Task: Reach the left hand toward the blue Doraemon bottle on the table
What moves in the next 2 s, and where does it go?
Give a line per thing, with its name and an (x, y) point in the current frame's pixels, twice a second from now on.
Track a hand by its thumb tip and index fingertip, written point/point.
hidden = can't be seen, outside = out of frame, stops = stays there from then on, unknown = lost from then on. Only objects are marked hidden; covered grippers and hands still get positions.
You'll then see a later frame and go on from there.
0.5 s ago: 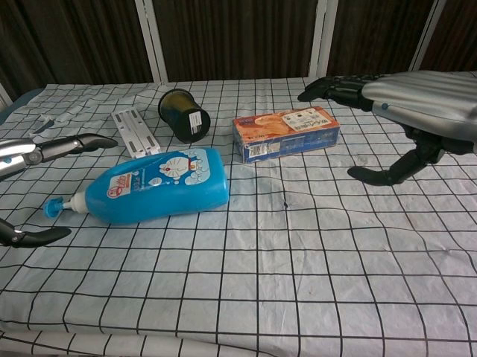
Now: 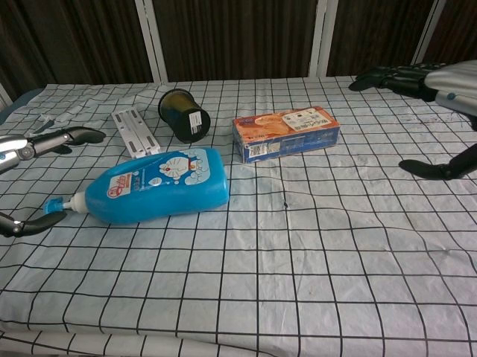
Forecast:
left robot hand: (66, 214)/(105, 135) (75, 217)/(106, 148) (105, 237)/(133, 175) (104, 234)/(133, 171) outside

